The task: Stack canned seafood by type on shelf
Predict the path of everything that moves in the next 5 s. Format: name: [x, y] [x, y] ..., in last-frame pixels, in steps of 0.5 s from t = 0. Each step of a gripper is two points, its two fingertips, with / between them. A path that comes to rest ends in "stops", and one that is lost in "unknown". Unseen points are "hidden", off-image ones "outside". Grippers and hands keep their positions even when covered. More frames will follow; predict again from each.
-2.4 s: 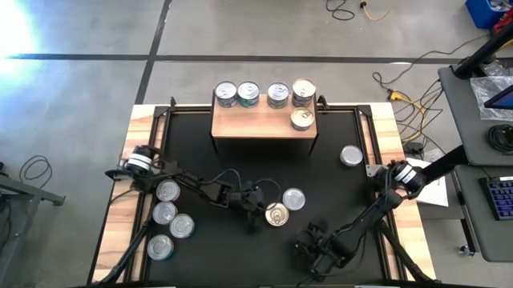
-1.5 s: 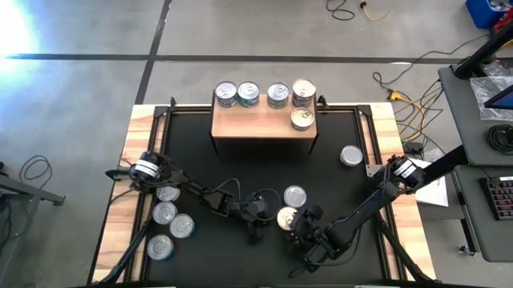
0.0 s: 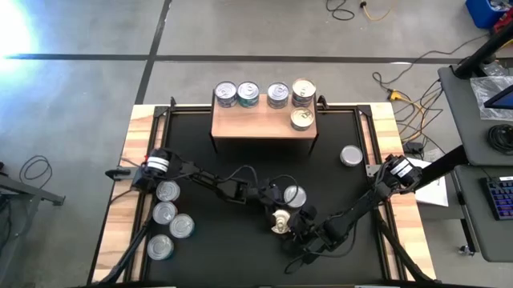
gold pull-tab can: [281, 222] [279, 224] [278, 226] [277, 226] [277, 226] [277, 210] [281, 174] [286, 137] [298, 113] [303, 112] [304, 115]
left gripper: [286, 210]/[273, 225] [284, 210]/[270, 224] [283, 210]/[267, 223] [282, 210]/[267, 223] [277, 208]/[265, 222] [263, 199]/[257, 213] [247, 185]/[241, 194] [239, 166]/[235, 170] [270, 125]/[266, 132] [296, 106]/[290, 118] [302, 111]/[295, 126]
right gripper: [281, 234]/[294, 218] [281, 236]/[292, 218] [280, 238]/[291, 218] [277, 238]/[286, 216] [275, 237]/[282, 215] [276, 222]/[282, 199] [281, 186]/[283, 163] [288, 150]/[286, 127] [301, 124]/[294, 104] [306, 123]/[299, 103] [306, 125]/[299, 105]

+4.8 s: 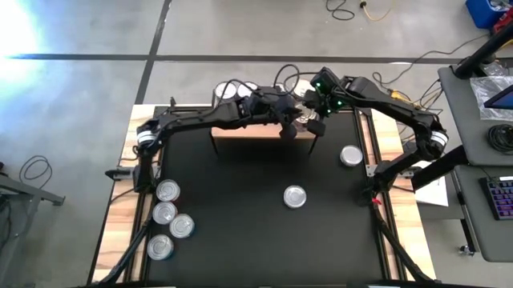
gold pull-tab can: [304, 114] [304, 117] [303, 118] [301, 118] stops
gold pull-tab can: [302, 120] [302, 123] [301, 125] [299, 125] stops
left gripper: [303, 111]/[295, 126] [301, 111]/[294, 126] [297, 110]/[292, 123] [288, 95]/[283, 106] [289, 101]/[285, 110] [290, 107]/[286, 117] [290, 114]/[287, 123] [288, 113]/[285, 123] [288, 117]/[285, 126] [283, 115]/[281, 124] [278, 111]/[275, 119]

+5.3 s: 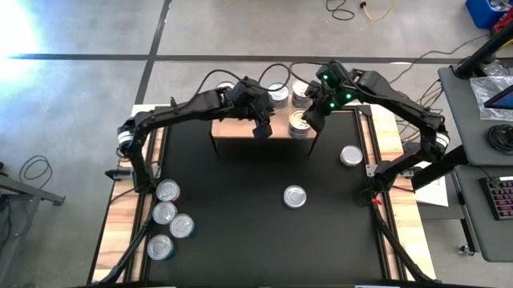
silver can: [295, 197] [295, 197] [295, 197] [295, 197] [294, 197] [288, 200] [239, 221] [226, 226] [249, 223] [264, 222] [268, 222]
left gripper: [275, 109]/[272, 117] [274, 112]/[271, 120] [273, 116]/[270, 123] [276, 141]/[272, 148] [275, 171]/[271, 178] [255, 193]/[251, 202] [234, 208]/[226, 223] [221, 214]/[213, 230] [241, 201]/[235, 215] [252, 197]/[248, 210] [251, 204]/[246, 218]
right gripper: [307, 122]/[303, 115] [306, 119]/[302, 113] [306, 116]/[301, 110] [307, 149]/[303, 140] [307, 187]/[304, 176] [293, 205]/[290, 191] [278, 211]/[276, 196] [276, 212]/[274, 197] [278, 218]/[275, 201] [276, 224]/[273, 206] [272, 230]/[269, 209]

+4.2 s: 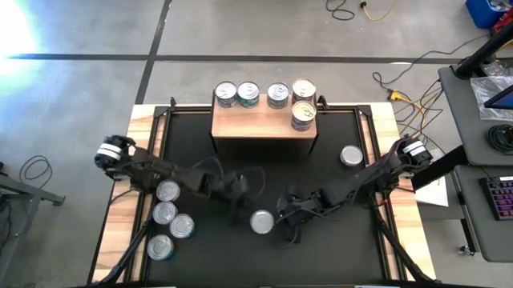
silver can: [262, 222] [266, 222] [269, 221] [270, 219] [264, 219] [254, 214] [251, 211] [255, 207] [261, 203] stops
left gripper: [253, 193]/[249, 206] [252, 200]/[247, 213] [252, 204]/[247, 218] [254, 203]/[249, 218] [255, 209]/[249, 224] [251, 221]/[245, 236] [248, 220]/[243, 235] [255, 201]/[252, 221] [260, 197]/[256, 218] stops
right gripper: [279, 221]/[276, 204] [274, 227]/[271, 207] [273, 230]/[269, 208] [274, 230]/[271, 207] [269, 231]/[266, 209] [263, 229]/[261, 207] [263, 223]/[261, 203] [254, 218]/[251, 197] [260, 218]/[257, 194] stops

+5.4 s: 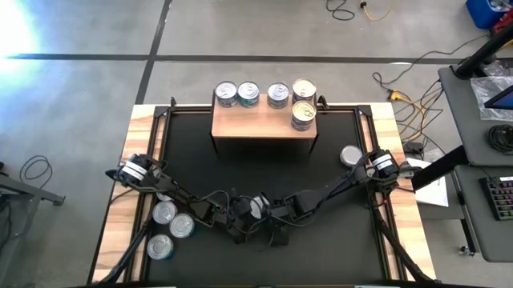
left gripper: [261, 198]/[256, 220] [265, 199]/[260, 222] [265, 200]/[260, 222] [267, 196]/[261, 218] [267, 197]/[262, 218] [268, 198]/[263, 218] [269, 198]/[263, 219] [270, 198]/[264, 220] [271, 197]/[264, 218] [272, 196]/[265, 218] [270, 192]/[264, 214]
right gripper: [261, 221]/[258, 198] [265, 225]/[261, 202] [270, 223]/[267, 202] [265, 225]/[261, 203] [270, 223]/[267, 202] [276, 221]/[273, 200] [267, 219]/[264, 198] stops

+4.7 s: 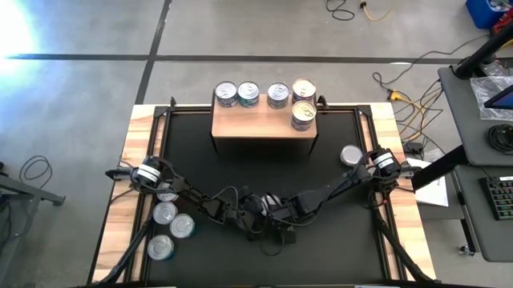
silver can: [269, 206] [267, 198] [264, 174] [262, 146] [261, 132] [261, 130] hidden hidden [261, 129] [261, 128] [270, 124]
left gripper: [272, 196]/[265, 218] [269, 189]/[264, 211] [265, 163]/[260, 186] [264, 136]/[258, 158] [263, 122]/[257, 144] [264, 120]/[258, 142] [264, 120]/[258, 141] [264, 119]/[258, 140] [264, 118]/[257, 140] [261, 118]/[255, 140] [239, 120]/[235, 138]
right gripper: [265, 221]/[262, 199] [266, 214]/[263, 193] [275, 198]/[274, 176] [281, 176]/[283, 157] [276, 156]/[279, 138] [263, 144]/[264, 124] [258, 140]/[257, 119] [258, 138]/[256, 118] [260, 137]/[256, 117] [264, 137]/[257, 118] [273, 134]/[267, 114]

